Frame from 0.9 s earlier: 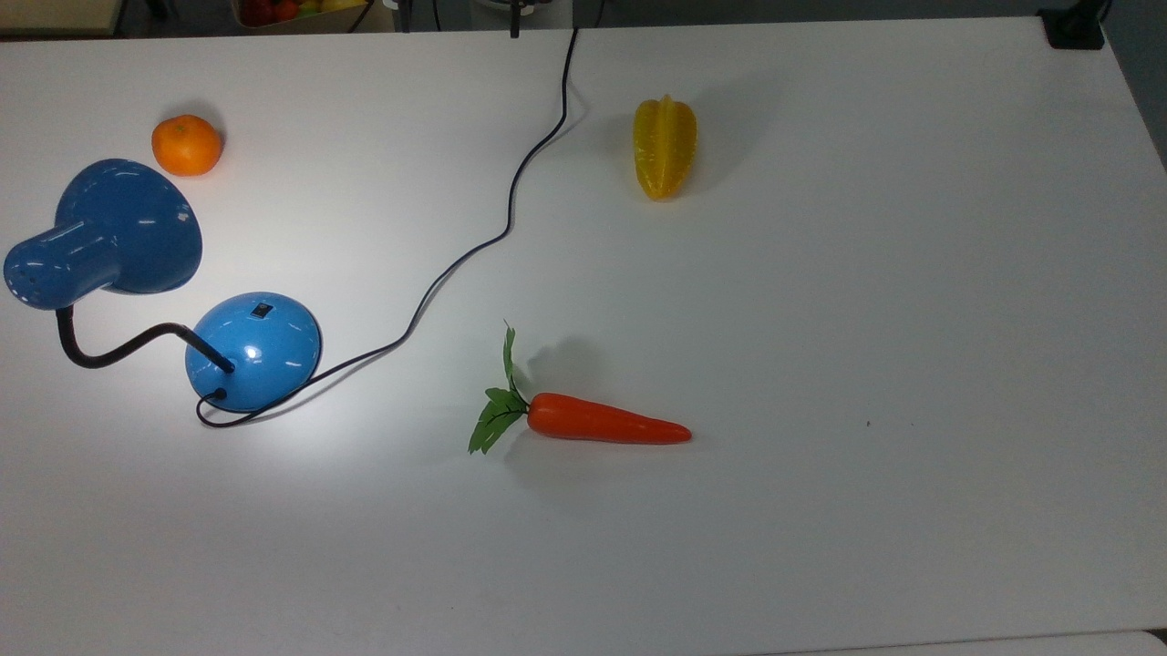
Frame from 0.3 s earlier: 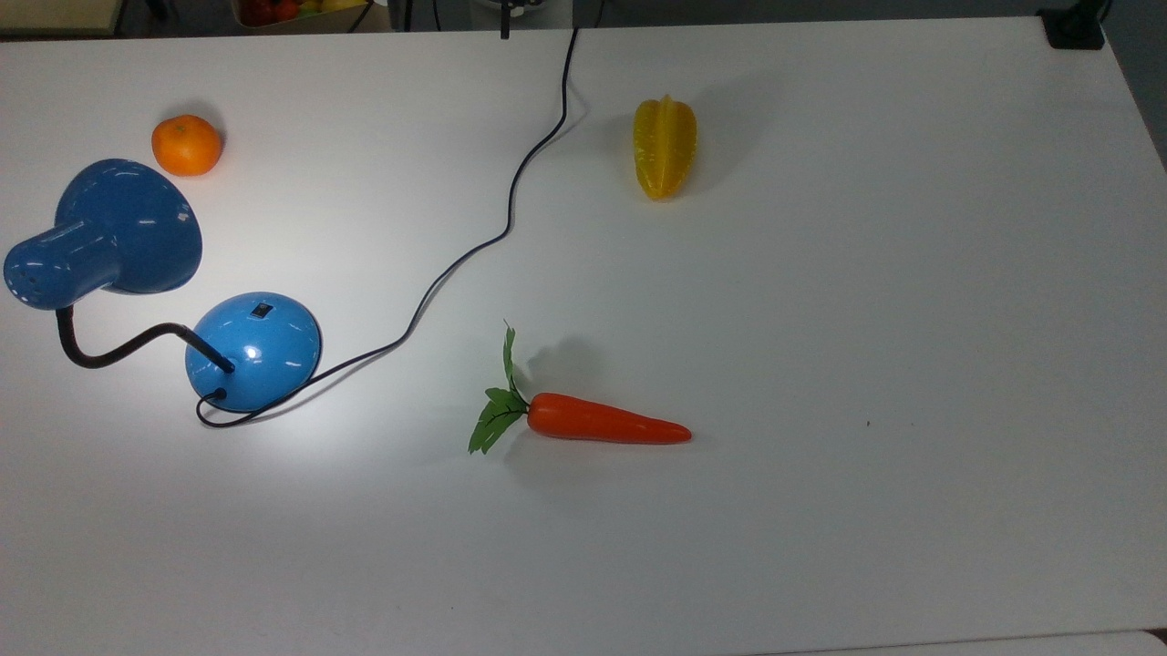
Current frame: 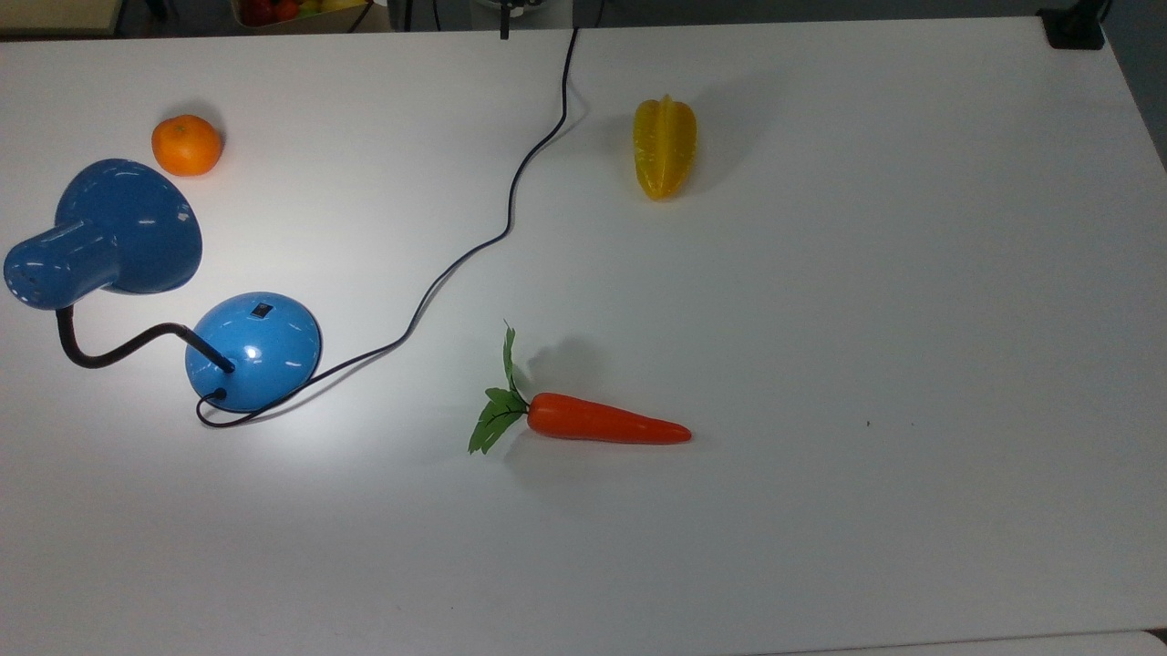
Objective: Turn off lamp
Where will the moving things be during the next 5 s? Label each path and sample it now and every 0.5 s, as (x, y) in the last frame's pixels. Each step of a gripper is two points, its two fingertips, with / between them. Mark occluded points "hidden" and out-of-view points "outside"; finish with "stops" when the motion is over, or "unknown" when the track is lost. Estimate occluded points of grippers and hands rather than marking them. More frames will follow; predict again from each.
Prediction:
gripper: (398, 23)/(498, 31) (426, 39)/(472, 42) (440, 42)/(441, 42) (387, 125)/(388, 125) (343, 208)/(344, 208) (298, 263)/(299, 263) (274, 289)/(274, 290) (259, 301)/(259, 301) (260, 304)/(260, 305) (272, 294)/(273, 294) (322, 267)/(322, 267)

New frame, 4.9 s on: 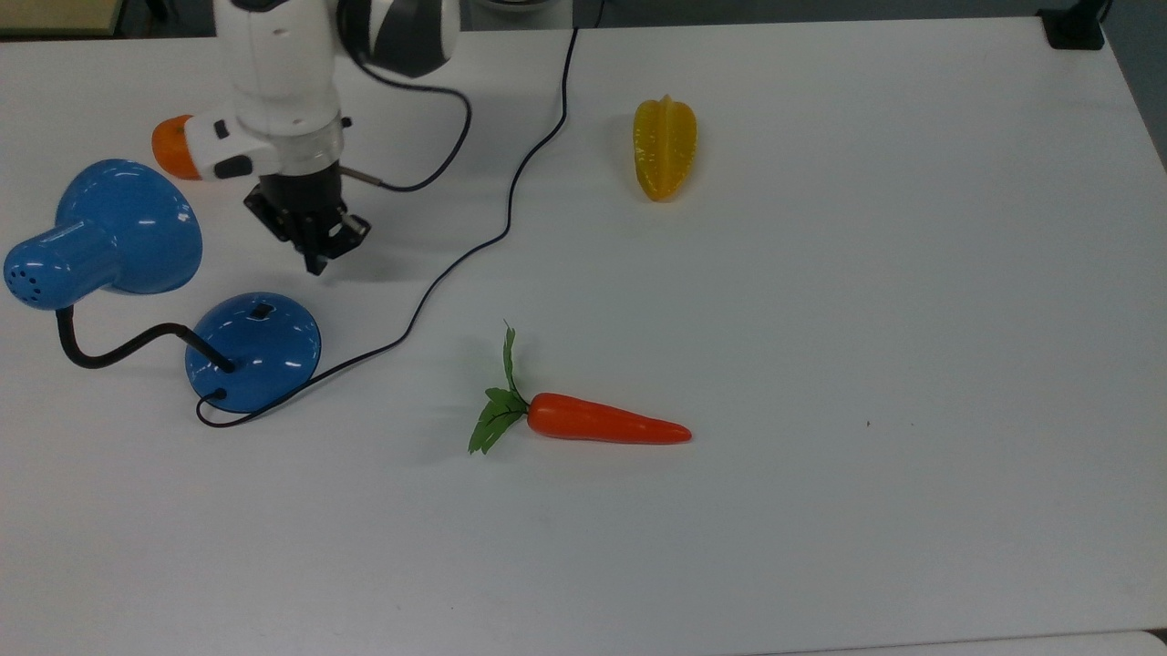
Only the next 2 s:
gripper: (313, 272)/(314, 272) (423, 190)/(424, 190) (472, 69)/(473, 69) (460, 37)/(481, 38) (404, 18)/(501, 21)

